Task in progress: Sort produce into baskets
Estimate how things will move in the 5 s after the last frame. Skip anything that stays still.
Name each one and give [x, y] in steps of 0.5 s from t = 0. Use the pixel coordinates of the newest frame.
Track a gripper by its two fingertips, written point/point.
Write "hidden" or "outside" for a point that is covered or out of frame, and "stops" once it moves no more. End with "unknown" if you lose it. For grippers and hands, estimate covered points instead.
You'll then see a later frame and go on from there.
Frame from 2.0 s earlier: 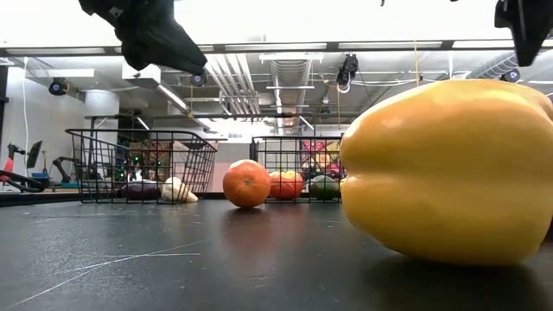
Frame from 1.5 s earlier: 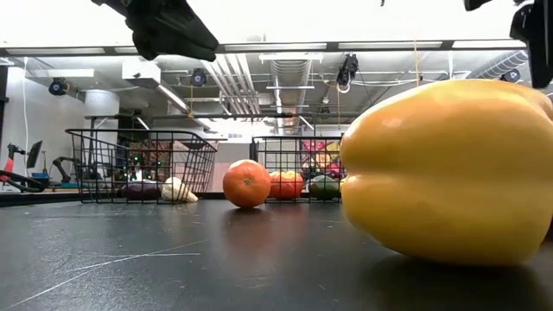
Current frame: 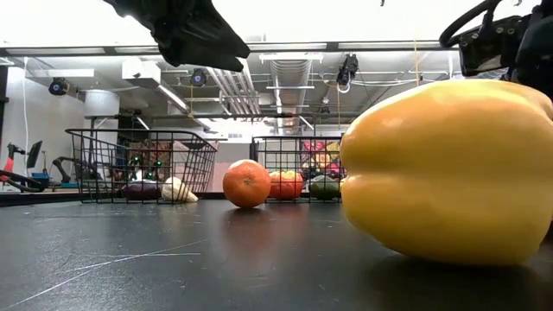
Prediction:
left gripper: [241, 70]/[249, 54] [241, 70]/[249, 54] [241, 70]/[249, 54] [253, 67]/[260, 50] [269, 62]/[276, 45] [272, 57]/[279, 41] [272, 56]/[279, 40] [272, 56]/[279, 40] [271, 54]/[278, 38] [246, 20]/[249, 5] [225, 7]/[227, 0]
right gripper: [536, 203]/[551, 207] [529, 212]/[551, 216] [480, 207]/[510, 212] [486, 196]/[524, 200] [493, 186]/[551, 189] [471, 186]/[545, 186] [454, 199]/[540, 199] [454, 209]/[527, 209] [449, 194]/[523, 194] [382, 97]/[422, 99] [322, 85]/[352, 88]

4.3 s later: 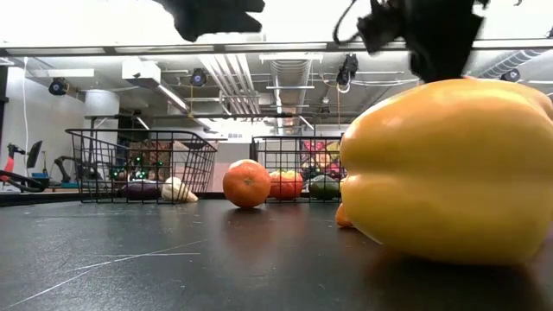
dark red apple: hidden [333, 68] [342, 122] [340, 149] [337, 152] [335, 153] [332, 152] [324, 152] [312, 172] [307, 182] [307, 182]
left gripper: [260, 29]/[264, 8] [226, 5]/[227, 0] [225, 9]/[226, 0] [220, 18]/[225, 3] [219, 20]/[223, 5] [219, 21]/[223, 6] [219, 21]/[223, 6] [218, 22]/[223, 7] [215, 26]/[221, 12] [210, 39]/[211, 22] [198, 40]/[193, 14]
right gripper: [423, 121]/[471, 123] [319, 62]/[348, 64] [327, 120]/[358, 123] [327, 148]/[355, 149] [322, 151]/[352, 152] [320, 150]/[349, 153] [317, 150]/[346, 153] [309, 147]/[339, 151] [298, 136]/[326, 142] [296, 100]/[316, 113] [309, 67]/[317, 73]

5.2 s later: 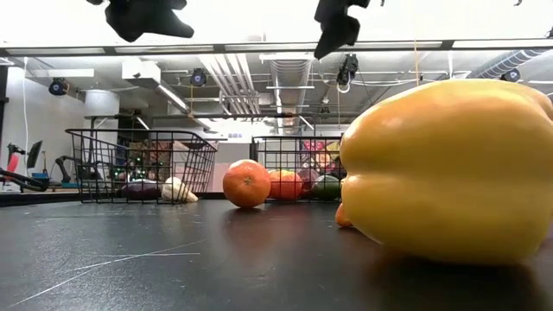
orange carrot: [444, 212] [444, 212] [444, 212] [444, 212] [444, 212] [444, 212] [434, 172] [379, 59] hidden hidden hidden
left gripper: [192, 35]/[185, 5] [191, 28]/[183, 0] [199, 22]/[194, 0] [206, 19]/[200, 0] [210, 15]/[205, 0] [211, 14]/[206, 0] [211, 14]/[206, 0] [227, 6]/[222, 0] outside outside outside
right gripper: [316, 59]/[321, 57] [395, 69]/[407, 67] [464, 108]/[487, 106] [475, 145]/[507, 147] [475, 193]/[509, 201] [478, 210]/[504, 216] [469, 171]/[491, 175] [400, 61]/[401, 58] outside outside outside

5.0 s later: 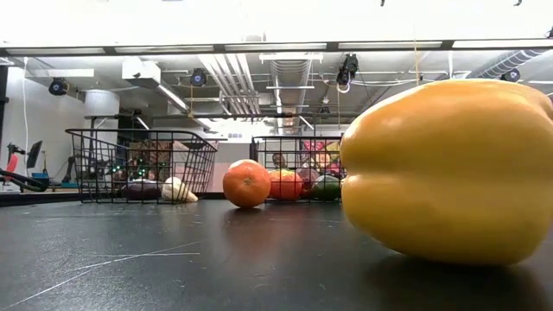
orange carrot: hidden [301, 2] [231, 34] [151, 86] [138, 121] [135, 150] [133, 163] [144, 180] [144, 190] stops
left gripper: outside outside [185, 35]/[179, 32] [159, 71]/[155, 67] [151, 107]/[148, 102] [152, 136]/[150, 130] [151, 152]/[151, 147] [157, 157]/[155, 152] [161, 149]/[158, 144] [164, 109]/[165, 102] [156, 60]/[163, 50]
right gripper: outside outside outside outside outside outside outside outside outside [363, 29]/[376, 39] [402, 94]/[428, 102]

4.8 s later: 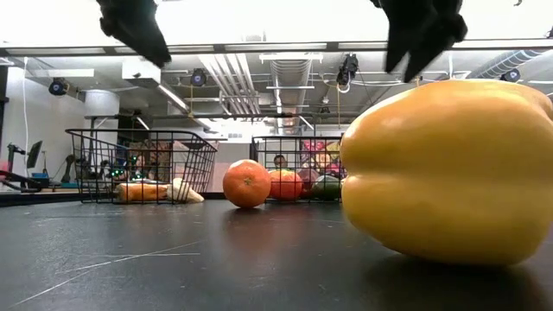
yellow lemon: hidden hidden hidden hidden hidden hidden hidden hidden [327, 95] [338, 126] [340, 145]
left gripper: [162, 68]/[170, 60] [149, 47]/[152, 35] [145, 42]/[148, 29] [148, 41]/[151, 29] [149, 40]/[153, 27] [149, 40]/[153, 27] [151, 38]/[155, 24] [153, 36]/[156, 22] [155, 34]/[158, 19] stops
right gripper: [387, 73]/[406, 82] [425, 126]/[462, 131] [428, 181]/[475, 186] [416, 203]/[462, 206] [419, 207]/[451, 209] [415, 202]/[447, 203] [386, 136]/[411, 140] [338, 101]/[360, 102] [319, 96]/[338, 95] [330, 129]/[349, 127] [333, 150]/[351, 147]

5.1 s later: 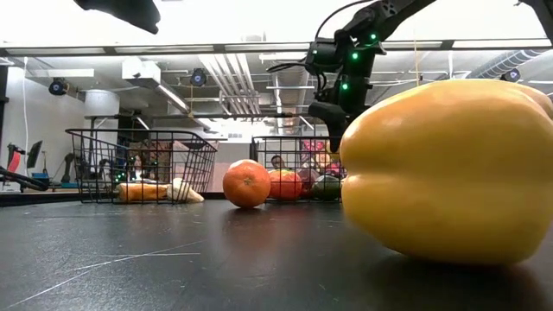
left gripper: [156, 34]/[160, 19] [156, 34]/[160, 19] [156, 35]/[161, 22] [160, 47]/[166, 34] [163, 51]/[170, 36] [165, 49]/[171, 35] [167, 46]/[174, 31] [170, 43]/[176, 29] [171, 40]/[177, 28] [173, 37]/[179, 26] [177, 33]/[183, 21]
right gripper: [334, 152]/[352, 149] [334, 153]/[353, 150] [332, 154]/[359, 151] [324, 109]/[341, 114] [357, 78]/[365, 80] [439, 57]/[444, 57] [551, 62]/[551, 59] outside outside [550, 93]/[551, 93] outside

